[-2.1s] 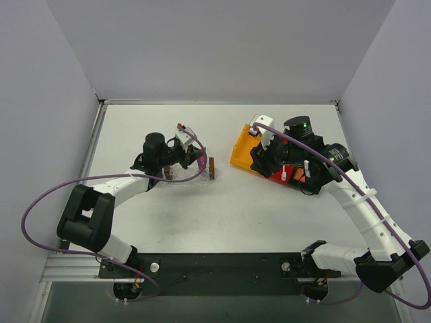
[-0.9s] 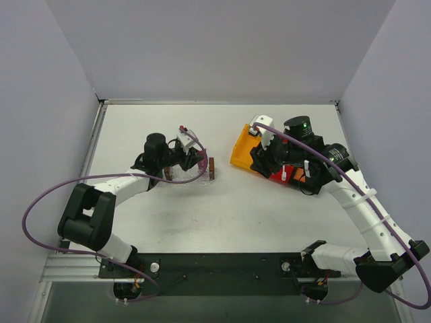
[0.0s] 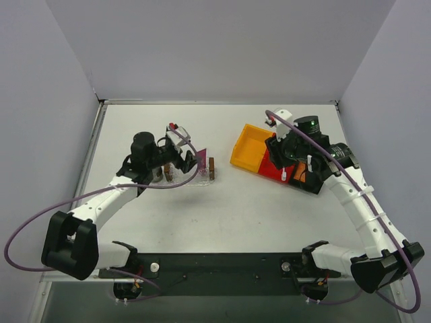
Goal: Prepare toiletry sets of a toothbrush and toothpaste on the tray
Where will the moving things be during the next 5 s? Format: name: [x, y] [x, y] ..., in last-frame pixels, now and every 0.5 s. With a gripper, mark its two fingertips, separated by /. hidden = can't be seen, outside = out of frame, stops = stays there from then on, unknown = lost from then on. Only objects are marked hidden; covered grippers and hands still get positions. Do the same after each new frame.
orange toothpaste tube: [302, 168] [302, 168] [303, 168] [304, 169] [304, 167] [304, 164] [305, 158] [299, 148] [261, 146] [239, 150] [228, 156]
robot's left gripper: [190, 141]/[202, 157] [178, 138]/[192, 156] [175, 144]/[189, 162] [175, 146]/[189, 164] [176, 148]/[190, 165] [176, 149]/[190, 167] [176, 149]/[190, 167] [183, 144]/[195, 163] [197, 126]/[209, 149] [206, 119]/[214, 144] [212, 128]/[213, 153]
robot's right gripper: [270, 159]/[281, 151] [298, 162]/[310, 161] [304, 169]/[314, 170] [301, 173]/[310, 176] [300, 172]/[306, 174] [302, 170]/[304, 171] [308, 160]/[310, 161] [303, 150]/[305, 150] [265, 151]/[266, 151] [245, 157]/[246, 157] [233, 162]/[234, 161]

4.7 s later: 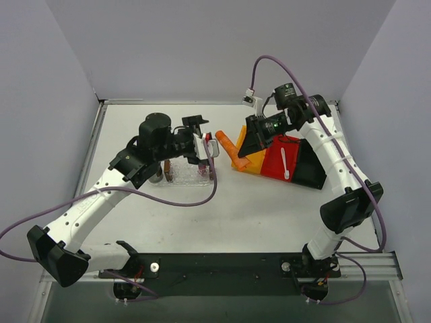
orange toothpaste tube: [232, 151] [226, 159] [226, 163] [226, 166] [222, 172] [212, 159] [206, 143] [206, 146] [209, 153] [211, 155] [213, 156]
robot's left gripper: [208, 122]/[213, 147] [214, 132]/[213, 157] [216, 141]/[214, 164] [219, 151]/[218, 160] [213, 160]/[212, 169] [209, 157]/[212, 166] [218, 147]/[220, 155] [222, 162]/[220, 170] [224, 168]/[221, 176] stops
robot's right gripper: [238, 156]/[239, 155] [232, 163]/[233, 162] [230, 165]/[231, 165] [230, 167]/[231, 166] [232, 168]/[236, 164] [243, 159]/[247, 151] [236, 160]/[242, 141] [220, 163]/[222, 141] [208, 170]/[208, 147] [205, 169]/[204, 155] [205, 164]/[205, 159]

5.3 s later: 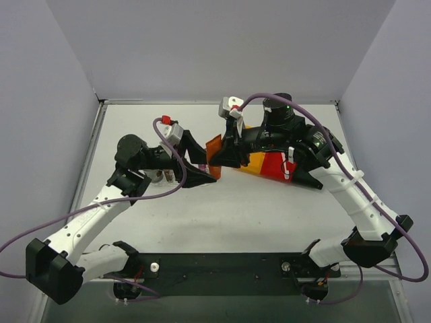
orange toothpaste tube: [215, 156] [225, 154] [225, 154] [223, 155] [223, 153] [222, 153] [218, 153] [206, 149] [182, 139] [171, 141] [176, 145]
robot's left gripper: [219, 162]/[217, 178] [209, 142]/[212, 161] [210, 133]/[215, 150] [213, 135]/[217, 148] [216, 139]/[219, 147] [218, 144]/[218, 144] [216, 144]/[216, 144] [205, 142]/[205, 142] [179, 130]/[179, 130] [171, 135]/[171, 135] [175, 134]/[175, 134]
robot's right gripper: [209, 162]/[209, 158] [221, 158]/[222, 154] [220, 158]/[222, 153] [215, 159]/[217, 155] [216, 158]/[217, 153] [216, 158]/[218, 152] [212, 162]/[220, 144] [225, 161]/[236, 141] [249, 162]/[262, 144] [255, 170]/[268, 153] [255, 171]/[267, 154]

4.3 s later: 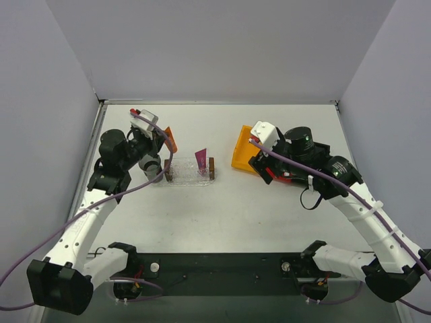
orange toothpaste tube: [169, 139] [174, 144] [179, 148] [183, 152] [186, 155] [187, 156] [187, 156] [187, 157] stops
robot's left gripper: [168, 133]/[168, 133] [174, 133]/[174, 133] [177, 141]/[177, 141] [184, 146]/[184, 146] [185, 148]/[185, 148] [186, 148]/[186, 148] [186, 149]/[186, 149] [187, 148]/[187, 148] [188, 151]/[188, 151] stops

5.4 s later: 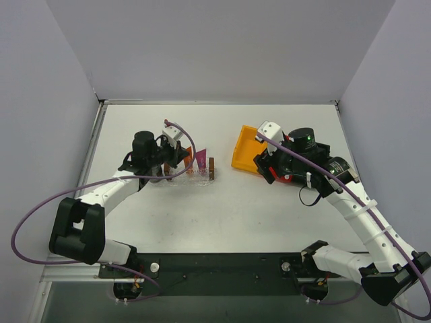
robot's left gripper: [189, 152]/[189, 152] [189, 153]/[189, 153] [189, 153]/[190, 153] [186, 152]/[192, 157] [179, 144]/[192, 157] [170, 140]/[185, 155] [166, 143]/[181, 159] [166, 145]/[181, 160] [166, 146]/[181, 162] stops
robot's right gripper: [258, 169]/[271, 154] [258, 169]/[271, 154] [258, 169]/[270, 154] [257, 169]/[270, 154] [262, 166]/[276, 152] [273, 162]/[288, 154] [273, 161]/[285, 155] [277, 164]/[288, 159] [280, 167]/[288, 162] [282, 168]/[286, 166] [282, 161]/[285, 159]

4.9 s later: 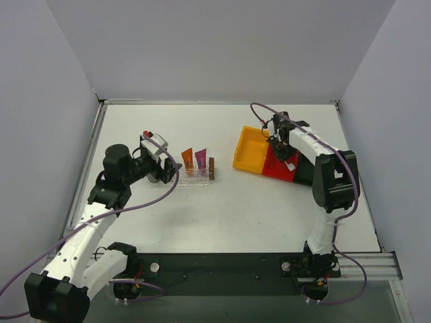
white toothbrush: [283, 157] [290, 152] [267, 163] [247, 174] [239, 176] [232, 169] [224, 159] [217, 149] [215, 126] [215, 110] [215, 110]
robot's left gripper: [166, 149]/[181, 164] [175, 151]/[187, 167] [200, 146]/[210, 169] [210, 150]/[216, 174] [220, 154]/[222, 176] [221, 169]/[221, 173] [218, 172]/[218, 176] [208, 159]/[210, 163] [214, 132]/[216, 135] [222, 134]/[223, 137] [222, 135]/[223, 137]
robot's right gripper: [282, 161]/[284, 160] [288, 154]/[291, 153] [266, 165]/[268, 163] [244, 178]/[245, 176] [234, 181]/[235, 179] [233, 180]/[234, 178] [231, 178]/[236, 167] [248, 150]/[257, 137] [239, 141]/[247, 129] [219, 127]/[225, 116] [211, 130]/[216, 121]

